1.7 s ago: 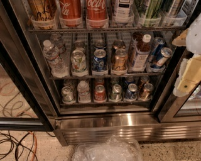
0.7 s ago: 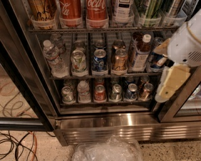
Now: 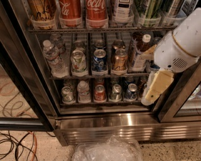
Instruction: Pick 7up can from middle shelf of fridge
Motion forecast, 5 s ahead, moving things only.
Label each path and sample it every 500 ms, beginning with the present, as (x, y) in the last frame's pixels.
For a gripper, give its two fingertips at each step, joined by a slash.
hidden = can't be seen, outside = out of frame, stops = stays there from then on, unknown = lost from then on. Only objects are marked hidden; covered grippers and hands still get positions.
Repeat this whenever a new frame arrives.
robot gripper with yellow fingers: (143, 103)/(140, 56) (129, 106)/(131, 59) (109, 107)/(118, 59) (93, 107)/(107, 58) (88, 111)/(103, 61) (72, 128)/(92, 73) (55, 137)/(77, 80) (44, 142)/(66, 84) (44, 140)/(67, 83) (46, 136)/(76, 87) (55, 124)/(90, 86)

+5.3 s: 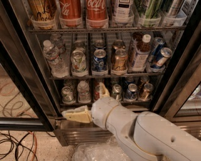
robot gripper with yellow fingers: (62, 114)/(101, 83) (65, 110)/(105, 82) (61, 109)/(100, 79) (53, 102)/(89, 70) (47, 96)/(82, 65) (42, 95)/(81, 69) (33, 90)/(78, 67) (29, 90)/(75, 67) (17, 92)/(67, 69) (4, 100)/(56, 75) (0, 113)/(48, 84)

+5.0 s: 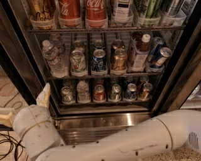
robot gripper with yellow fingers: (0, 113)/(48, 84) (1, 110)/(59, 95) (6, 108)/(64, 96) (22, 101)/(75, 93) (36, 95)/(85, 88) (38, 91)/(86, 85) (44, 82)/(90, 77) (50, 73)/(92, 68) (57, 65)/(90, 62) (61, 63)/(88, 61) (62, 62)/(88, 61)

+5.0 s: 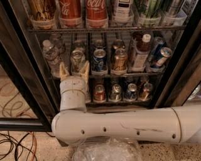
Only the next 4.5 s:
white and green 7up can: (79, 62) (79, 62) (79, 62) (79, 62) (78, 62) (78, 61) (78, 59) (77, 58) (78, 66) (78, 72)
robot gripper with yellow fingers: (62, 62)/(88, 61) (62, 62)/(88, 60) (64, 60)/(89, 59) (66, 58)/(89, 57) (67, 58)/(88, 57) (69, 57)/(87, 56) (69, 55)/(87, 54) (66, 54)/(87, 52) (66, 63)/(87, 60) (66, 70)/(87, 66)

